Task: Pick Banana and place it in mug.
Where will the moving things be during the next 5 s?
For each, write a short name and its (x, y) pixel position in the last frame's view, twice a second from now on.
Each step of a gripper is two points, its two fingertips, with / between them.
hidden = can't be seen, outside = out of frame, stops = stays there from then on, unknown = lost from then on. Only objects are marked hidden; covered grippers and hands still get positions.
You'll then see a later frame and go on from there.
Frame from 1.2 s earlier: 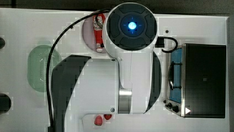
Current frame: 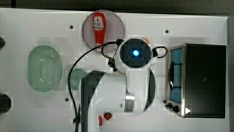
peeled yellow toy banana: (122, 74) hidden hidden hidden hidden hidden hidden hidden (72, 83) (74, 83) hidden
robot gripper: (121, 69)/(136, 66) (121, 73)/(132, 67) (120, 77)/(128, 69) (121, 77)/(127, 70) (122, 76)/(126, 72) (131, 81)/(135, 76) (119, 84)/(123, 78) (83, 85)/(88, 80) (70, 86)/(74, 82) (72, 84)/(77, 82) (73, 82)/(83, 79)

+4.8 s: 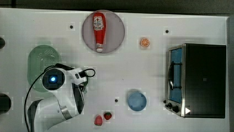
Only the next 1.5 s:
robot gripper: (72, 83)/(79, 80) (75, 82)/(88, 78) (84, 81)/(101, 79) (140, 86)/(149, 105)

